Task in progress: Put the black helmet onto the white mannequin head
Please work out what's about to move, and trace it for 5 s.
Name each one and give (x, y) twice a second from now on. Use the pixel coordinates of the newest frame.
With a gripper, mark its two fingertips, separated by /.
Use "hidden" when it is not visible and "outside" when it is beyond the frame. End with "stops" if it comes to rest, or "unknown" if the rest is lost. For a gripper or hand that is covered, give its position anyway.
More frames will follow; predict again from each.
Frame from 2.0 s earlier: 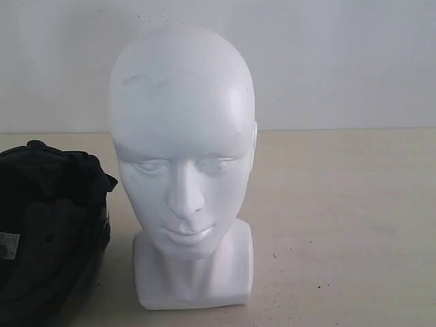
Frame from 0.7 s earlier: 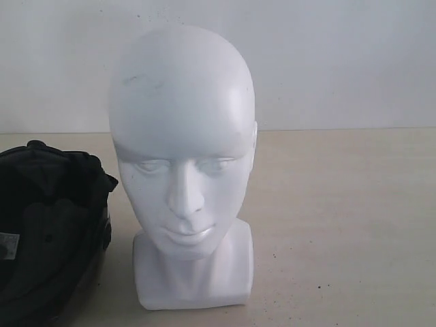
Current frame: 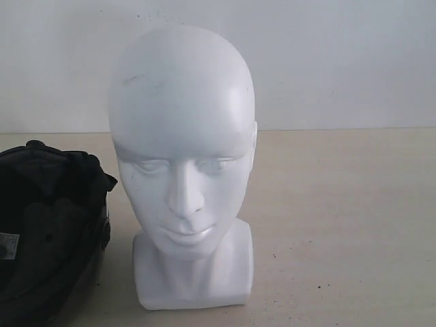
black helmet with tinted visor: (42, 230) (42, 230) (42, 230) (42, 230) (42, 230) (42, 230) (42, 230) (42, 230) (42, 230) (35, 233) (20, 238)
left gripper: outside outside outside outside outside (61, 198)/(51, 208) (87, 183)/(68, 211) (92, 198)/(72, 221) (85, 208)/(68, 232) (72, 215)/(61, 235) (51, 228)/(44, 242)

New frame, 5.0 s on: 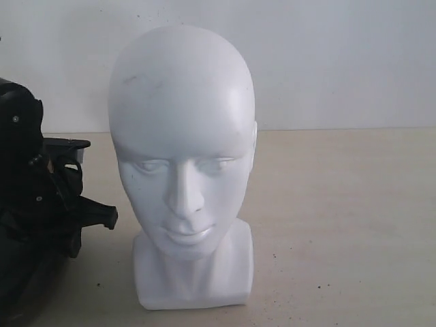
black helmet with tinted visor: (20, 238) (11, 191) (3, 153) hidden hidden hidden hidden (10, 41) (49, 34) (78, 3) (160, 5)

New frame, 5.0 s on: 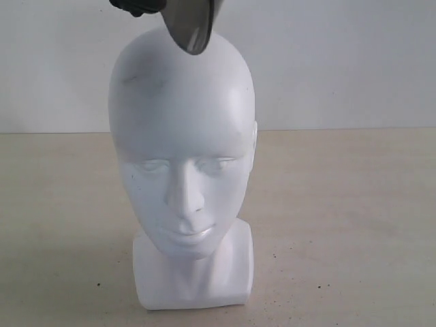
black helmet with tinted visor: (160, 5) (238, 5) (235, 5) (235, 5) (252, 10) (242, 22) (232, 33) (222, 39) (213, 43) (206, 44) (204, 54)
left gripper: outside outside outside outside outside outside (116, 0)/(126, 7) (109, 0)/(119, 6) (98, 0)/(108, 4) (92, 0)/(102, 3) (100, 0)/(110, 5)

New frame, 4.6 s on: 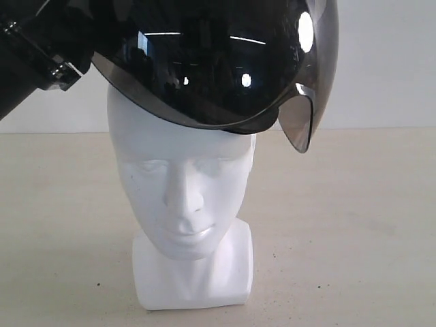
black helmet with tinted visor: (205, 44) (204, 57) (203, 66) (203, 68) stops
left gripper: (92, 0)/(102, 3) (103, 0)/(112, 6) (108, 2)/(118, 11) (80, 18)/(96, 33) (38, 33)/(60, 55) (31, 28)/(54, 52) outside outside outside outside (55, 32)/(90, 83)

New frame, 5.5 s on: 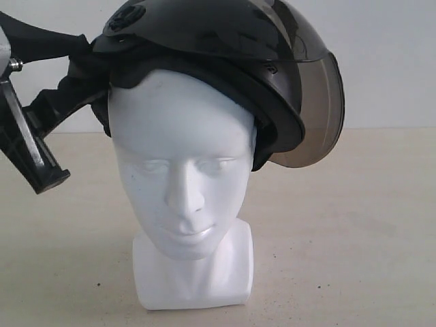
black helmet with tinted visor: (204, 71) (200, 68) (190, 65) (183, 65) (183, 65) (183, 65) (182, 67) stops
left gripper: (89, 44)/(108, 87) (105, 77)/(104, 84) (109, 113)/(108, 123) (119, 133)/(128, 145) (119, 133)/(128, 145) (119, 133)/(129, 145) (122, 137)/(132, 149) (126, 144)/(137, 155) stops

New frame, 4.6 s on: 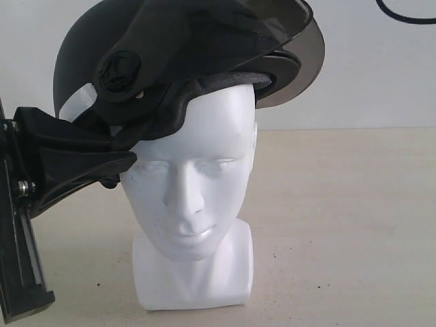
black helmet with tinted visor: (183, 71) (183, 71) (183, 71) (183, 71) (184, 71) (186, 70) (187, 70) (188, 70) (188, 71) (189, 75) (189, 80)
left gripper: (127, 145)/(137, 157) (127, 146)/(137, 157) (127, 146)/(137, 158) (126, 147)/(137, 159) (122, 161)/(129, 173) (119, 168)/(124, 180) (102, 143)/(118, 198) (108, 138)/(126, 191) (130, 154)/(139, 166) (127, 161)/(135, 173) (126, 169)/(134, 181)

